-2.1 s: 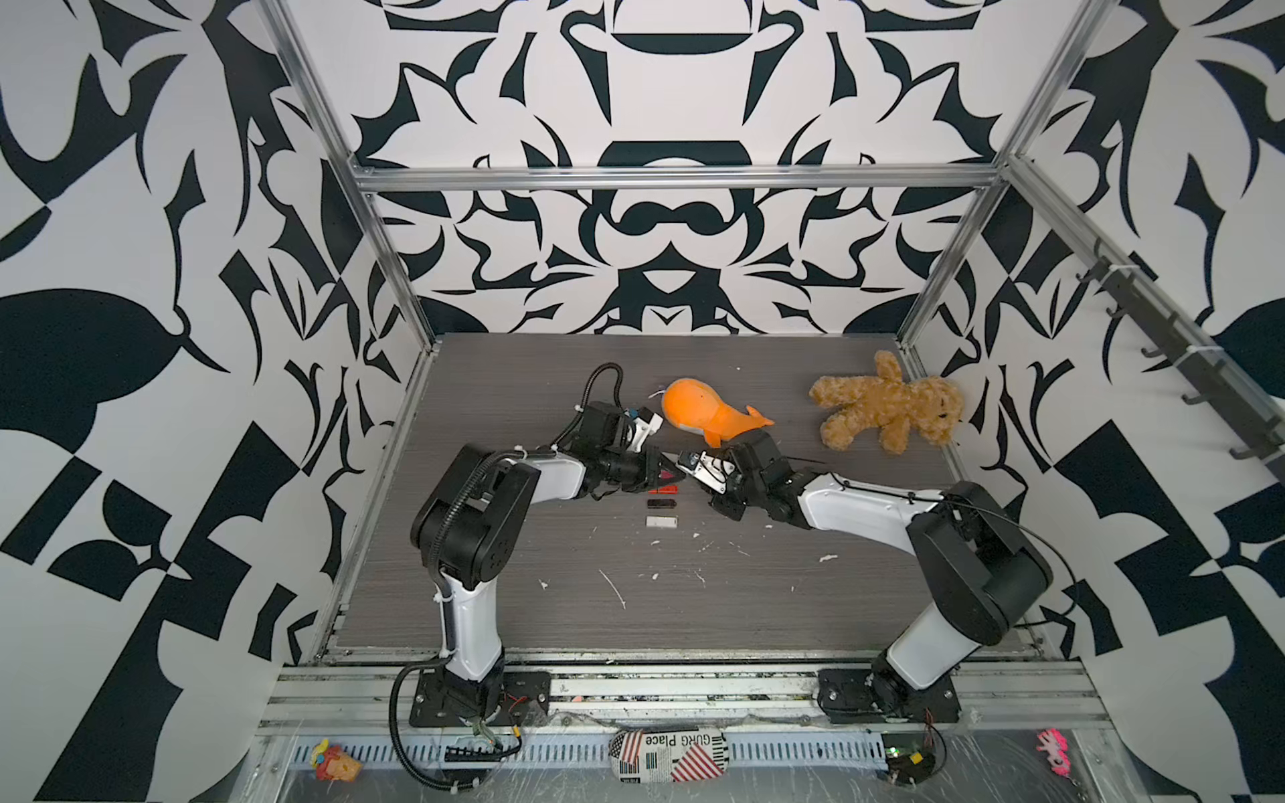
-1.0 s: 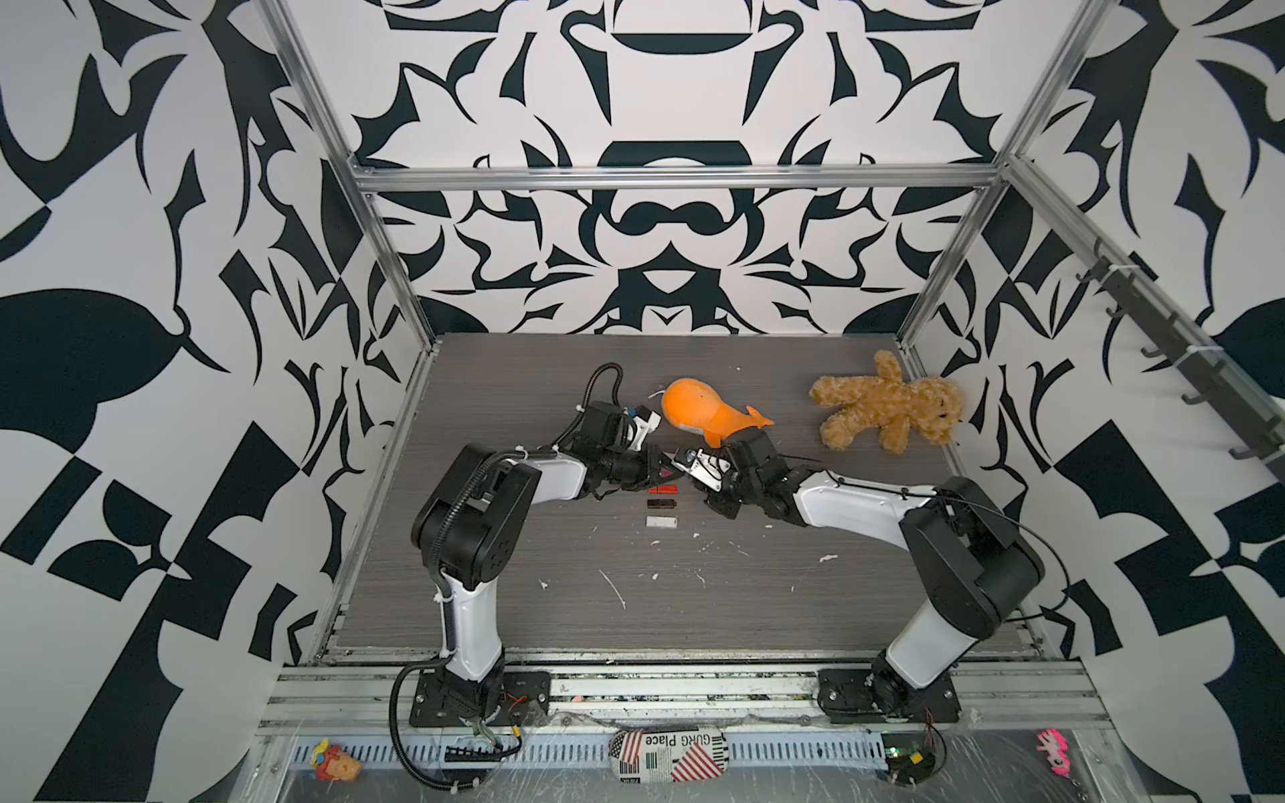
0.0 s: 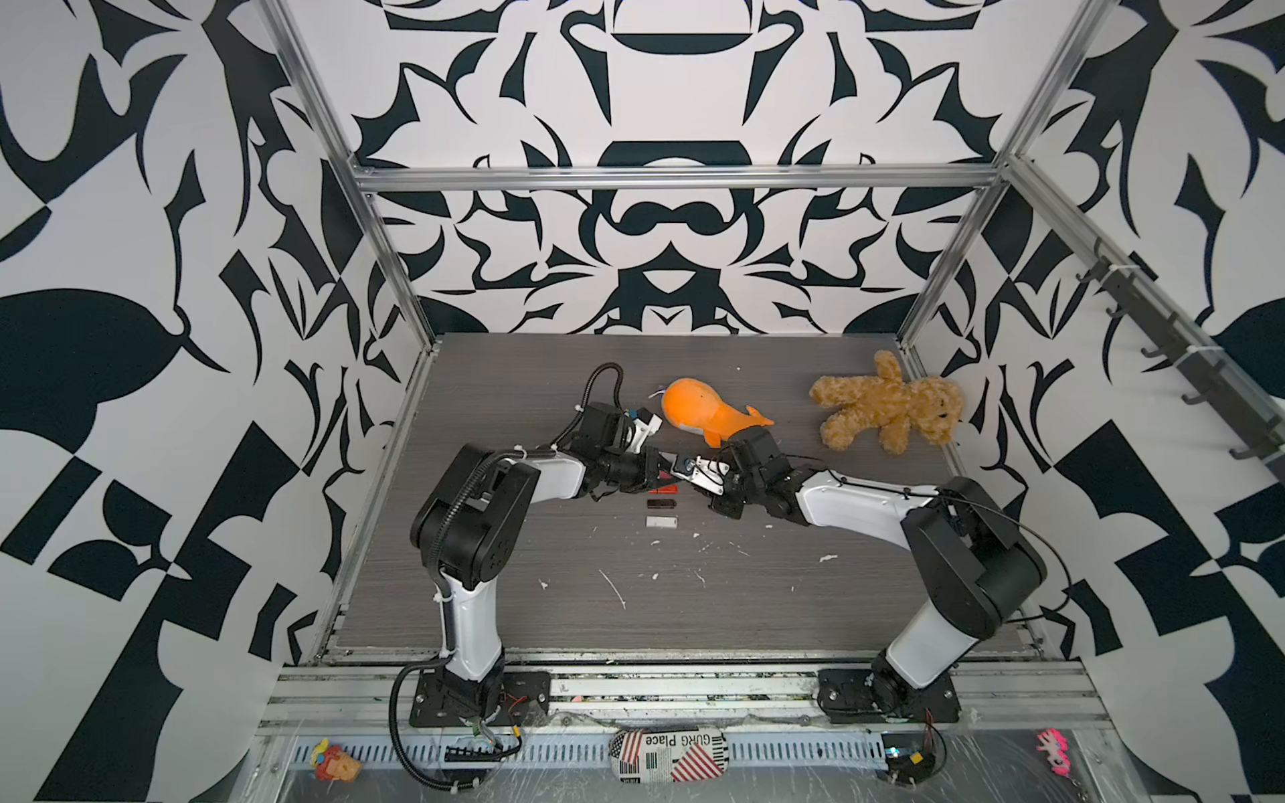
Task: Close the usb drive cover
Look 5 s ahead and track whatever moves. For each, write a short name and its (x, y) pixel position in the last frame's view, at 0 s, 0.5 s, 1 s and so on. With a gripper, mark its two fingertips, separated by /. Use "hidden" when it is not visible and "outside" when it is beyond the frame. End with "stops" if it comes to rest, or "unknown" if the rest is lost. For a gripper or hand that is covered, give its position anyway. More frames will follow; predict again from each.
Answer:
robot's left gripper: (682, 479)/(684, 478) (683, 477)/(684, 476) (683, 475)/(685, 475) (685, 476)/(686, 475) (683, 475)/(685, 474) (682, 474)/(684, 474) (688, 479)/(691, 479) (663, 478)/(673, 474) (613, 454)/(624, 451) (602, 458)/(613, 454) (602, 458)/(613, 454)
robot's right gripper: (694, 487)/(696, 480) (693, 485)/(695, 478) (692, 482)/(694, 475) (691, 482)/(693, 475) (687, 480)/(689, 473) (685, 479)/(687, 472) (692, 485)/(693, 478) (694, 498)/(695, 491) (672, 524)/(674, 517) (662, 544)/(664, 537) (658, 552)/(660, 536)

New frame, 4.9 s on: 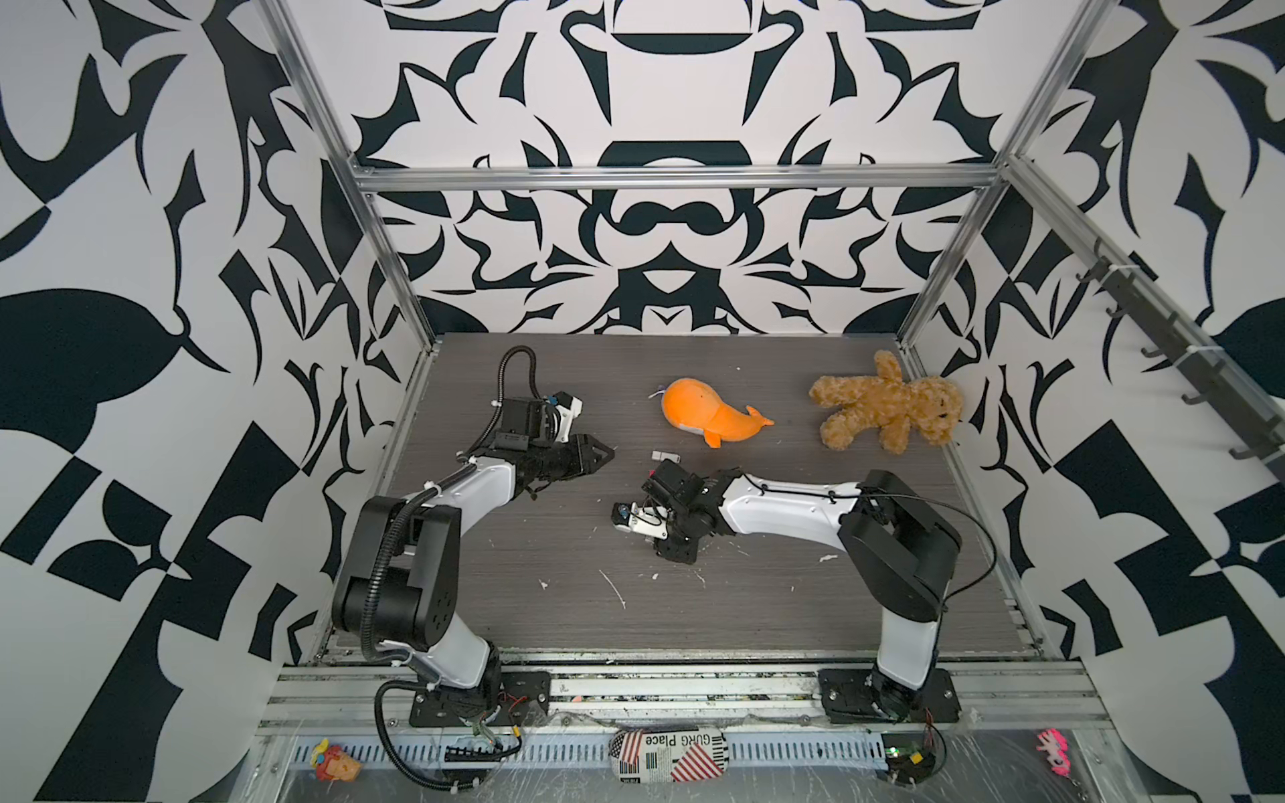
robot's left gripper: (602, 458)/(613, 454) (602, 458)/(613, 455) (602, 458)/(613, 455) (602, 457)/(613, 454) (601, 455)/(612, 451) (533, 444)/(569, 444) (493, 468)/(541, 468) (489, 453)/(538, 452) (488, 452)/(537, 451) (493, 454)/(541, 454) (500, 452)/(547, 455)
robot's right gripper: (659, 550)/(661, 536) (658, 553)/(661, 535) (660, 549)/(661, 534) (663, 546)/(664, 530) (671, 546)/(673, 526) (785, 449)/(821, 434) (811, 484)/(861, 483) (805, 464)/(854, 462) (806, 462)/(855, 460) (807, 470)/(856, 469) (800, 465)/(848, 460)

